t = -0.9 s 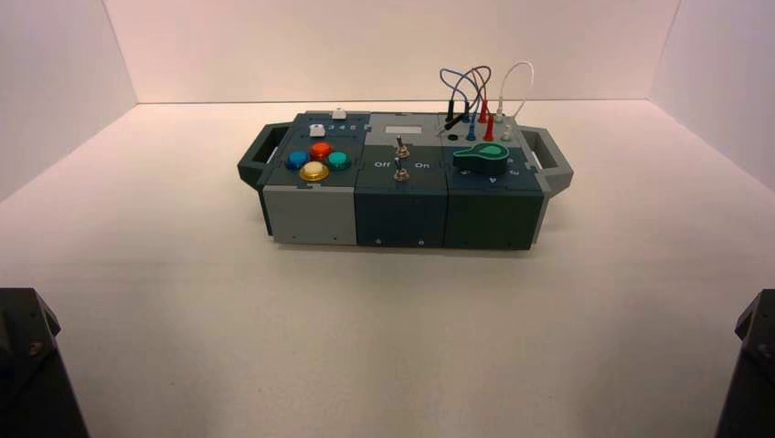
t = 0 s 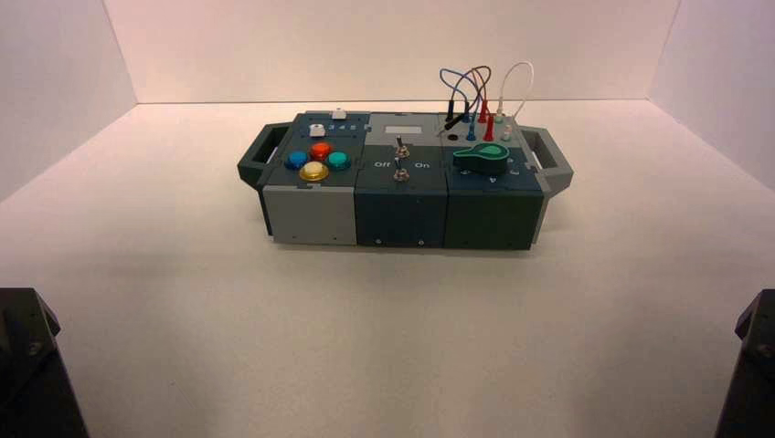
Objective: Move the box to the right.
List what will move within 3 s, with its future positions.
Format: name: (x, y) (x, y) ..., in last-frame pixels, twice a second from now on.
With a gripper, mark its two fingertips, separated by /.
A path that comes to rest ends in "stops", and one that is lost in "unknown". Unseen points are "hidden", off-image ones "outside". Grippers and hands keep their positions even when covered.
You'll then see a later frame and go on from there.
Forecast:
control box with buttons and wires: (404, 179) (404, 179) (404, 179) (405, 179) (413, 180) (456, 182) (512, 184)
robot's left gripper: outside outside (201, 101)/(201, 101) (239, 142)/(239, 142) (250, 152)/(250, 152) (294, 155)/(294, 155) (347, 151)/(347, 151)

